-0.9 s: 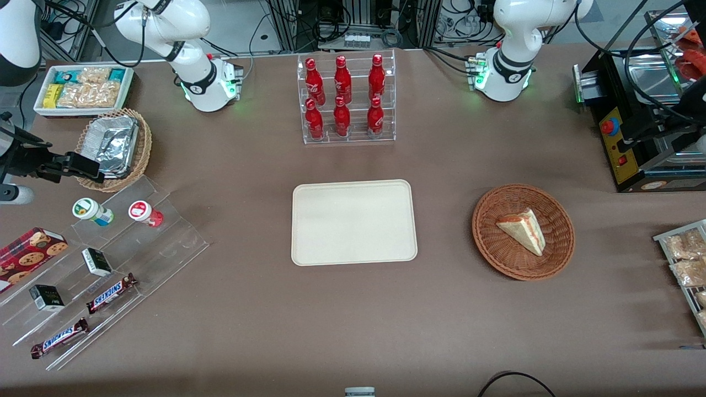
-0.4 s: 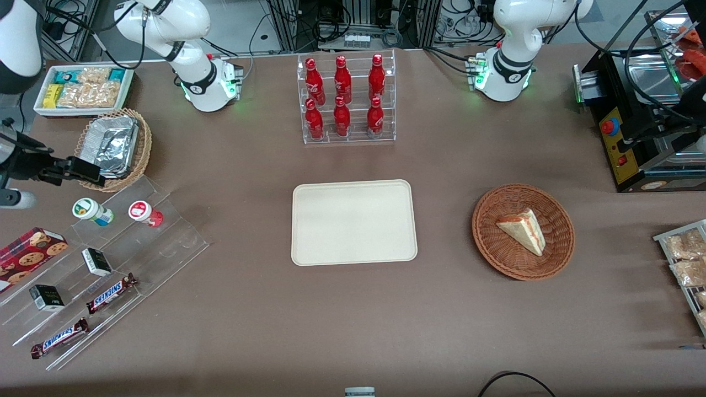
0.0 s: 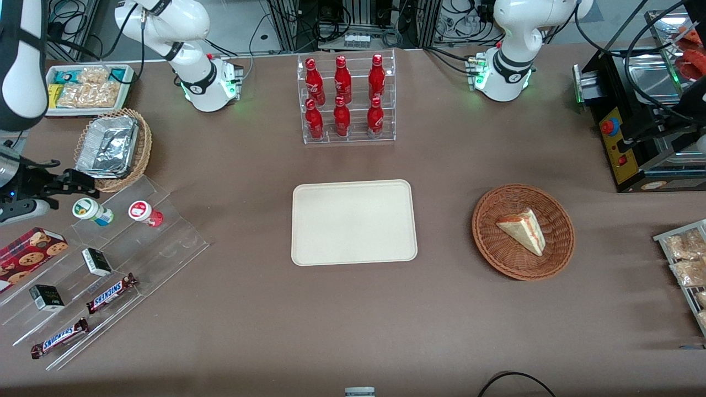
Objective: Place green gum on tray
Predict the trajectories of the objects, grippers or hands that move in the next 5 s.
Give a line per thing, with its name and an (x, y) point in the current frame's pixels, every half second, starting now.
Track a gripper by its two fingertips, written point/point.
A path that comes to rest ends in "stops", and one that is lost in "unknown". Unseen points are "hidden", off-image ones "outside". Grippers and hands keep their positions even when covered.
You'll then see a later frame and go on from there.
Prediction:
green gum bottle with white lid: (93, 211) (93, 211) (93, 211) (93, 211) (93, 211) (88, 210) (98, 207) (185, 200) (254, 198) (322, 197) (345, 197)
gripper: (60, 205)/(98, 195) (57, 213)/(91, 195) (67, 213)/(99, 195) (68, 214)/(100, 196) (70, 217)/(101, 201) (78, 216)/(98, 205) (79, 210)/(101, 198) (169, 200)/(191, 191) (262, 188)/(283, 186) (318, 192)/(337, 191) (339, 191)/(358, 191)

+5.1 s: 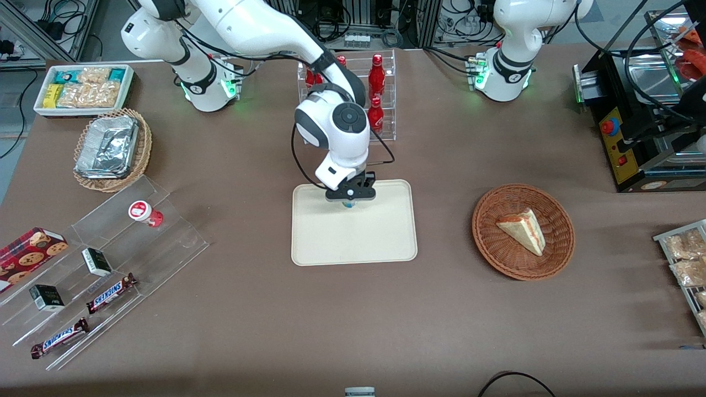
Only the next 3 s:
gripper: (340, 193)/(358, 193) (341, 201)/(359, 200) (339, 201)/(364, 201) (312, 208)/(344, 210) (211, 189)/(249, 194) (105, 180)/(145, 180) (70, 179)/(110, 177)

